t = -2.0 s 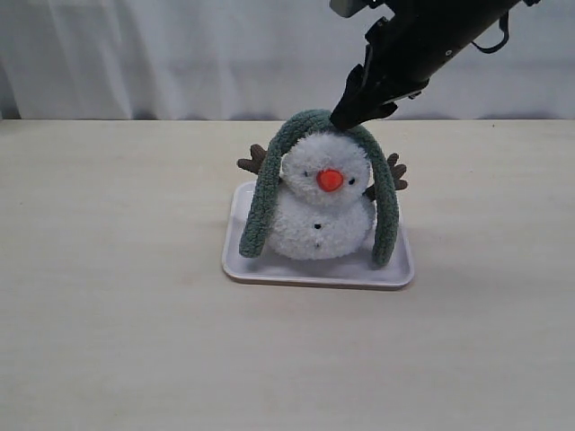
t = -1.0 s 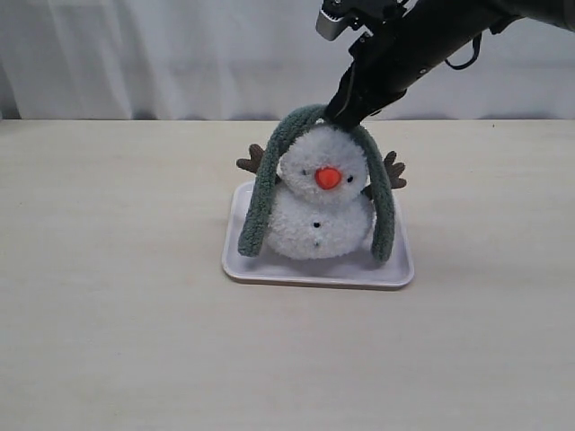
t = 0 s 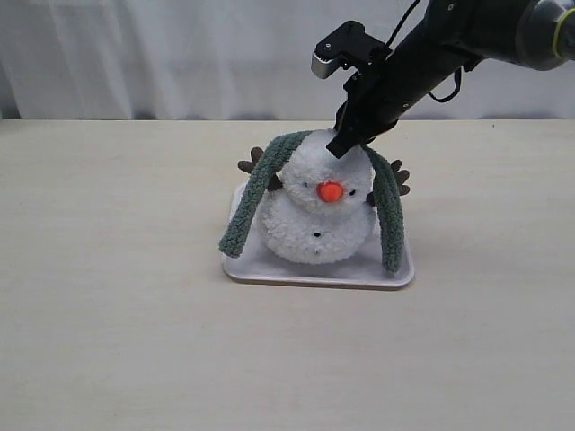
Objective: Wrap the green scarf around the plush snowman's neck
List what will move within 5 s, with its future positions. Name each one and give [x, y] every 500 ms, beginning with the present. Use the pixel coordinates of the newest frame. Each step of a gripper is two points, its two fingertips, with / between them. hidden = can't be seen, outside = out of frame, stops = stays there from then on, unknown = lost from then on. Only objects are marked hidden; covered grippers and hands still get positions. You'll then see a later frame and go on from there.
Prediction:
green scarf: [316, 196] [314, 200] [313, 198] [313, 198] [306, 195] [305, 189] [302, 192] [304, 198] [303, 208] stops
robot's right gripper: [330, 145]/[332, 143] [328, 138]/[347, 118] [364, 127]/[390, 108] [375, 213]/[402, 198] [359, 244]/[381, 234] [374, 206]/[377, 205] [356, 239]/[359, 238] [378, 238]/[380, 237] [359, 249]/[383, 236] [364, 201]/[399, 185] [310, 120]/[338, 105]

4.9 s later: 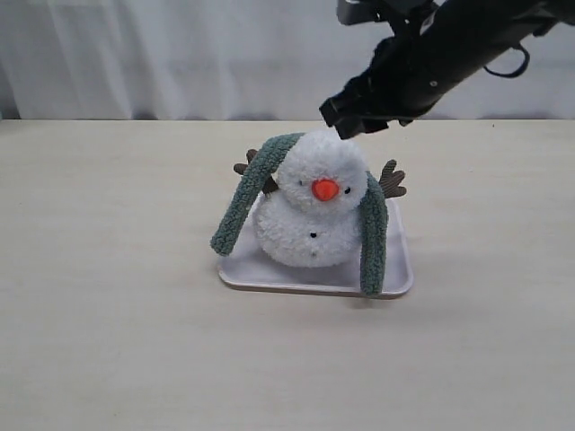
green scarf: [303, 208] [303, 208] [305, 209] [305, 210] [306, 210] [307, 210] [321, 209] [324, 211] stops
robot's right gripper: [332, 133]/[360, 122] [236, 195]/[277, 165] [198, 251]/[246, 238] [199, 241]/[246, 235] [195, 234]/[237, 231] [225, 242]/[228, 241] [287, 226]/[291, 223] [282, 253]/[285, 251] [291, 272]/[293, 269] [266, 302]/[289, 265] [244, 250]/[276, 212]

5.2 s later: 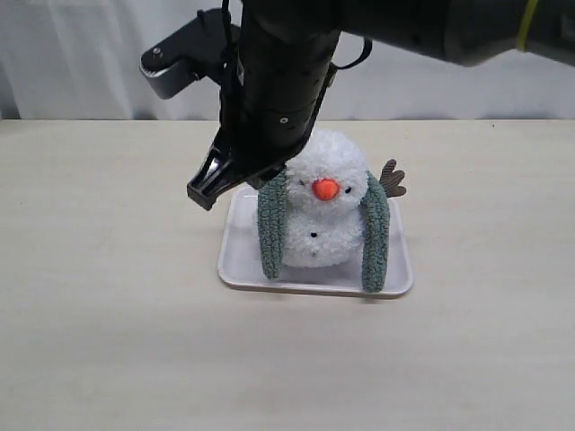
robot's right gripper: [249, 189]/[261, 175] [277, 148]/[280, 146] [274, 174]/[277, 172] [269, 184]/[271, 182] [284, 162]/[287, 160] [283, 157]/[286, 155] [236, 181]/[273, 162] [242, 271]/[283, 245] [218, 283]/[270, 259] [225, 282]/[275, 262] [229, 282]/[249, 274]

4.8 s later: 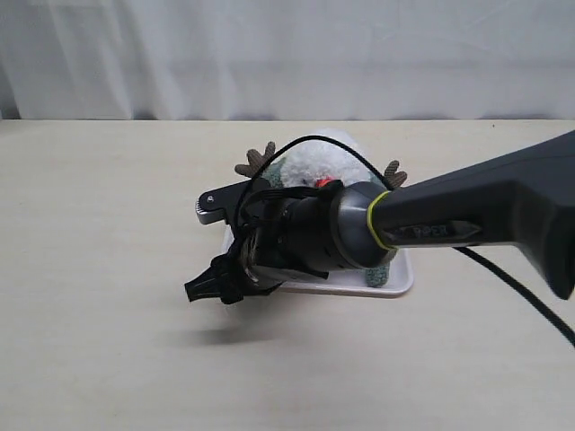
green scarf: [318, 218] [322, 224] [322, 224] [322, 224] [322, 224] [322, 224] [322, 224] [323, 224] [327, 225] [334, 228] [339, 233]
white plush snowman: [321, 198] [326, 199] [326, 201] [326, 201] [326, 201] [326, 201] [326, 201] [326, 201] [326, 203] [326, 207] [327, 212]
robot's right gripper: [225, 283]/[262, 268] [248, 272]/[251, 271] [285, 275]/[288, 273] [332, 295]/[335, 292] [323, 314]/[332, 302] [226, 295]/[277, 270] [225, 277]/[270, 259] [254, 263]/[257, 261] [296, 282]/[299, 280] [327, 292]/[330, 289] [343, 292]/[345, 288]

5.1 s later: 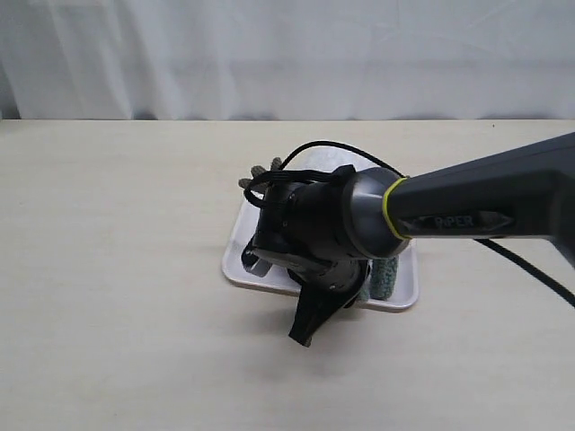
green scarf: [340, 233] [344, 234] [341, 237] [338, 240] [338, 240] [338, 240] [338, 240] [338, 240] [338, 240] [333, 242] [331, 242]
robot's right gripper: [348, 294]/[350, 290] [354, 295]/[359, 285] [353, 322]/[381, 281] [367, 284]/[410, 257] [354, 279]/[396, 266] [382, 273]/[385, 272] [361, 292]/[407, 280] [375, 283]/[379, 282] [383, 293]/[387, 292] [358, 300]/[361, 300] [351, 301]/[355, 301]

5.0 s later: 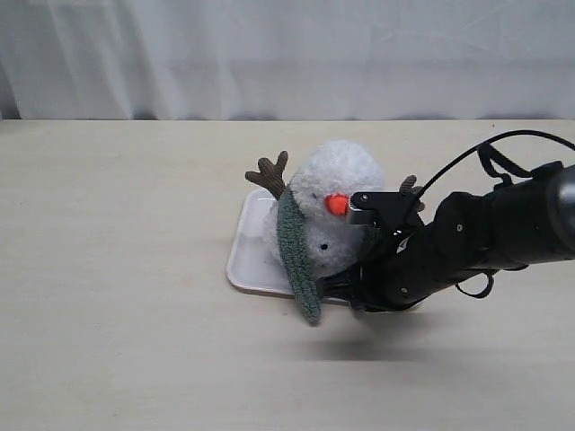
white plush snowman: [330, 211] [329, 205] [329, 199] stops
robot's right gripper: [351, 301]/[355, 301] [343, 299]/[358, 298] [331, 325]/[370, 317] [347, 285]/[387, 271] [412, 193]/[421, 189] outside outside outside outside outside outside

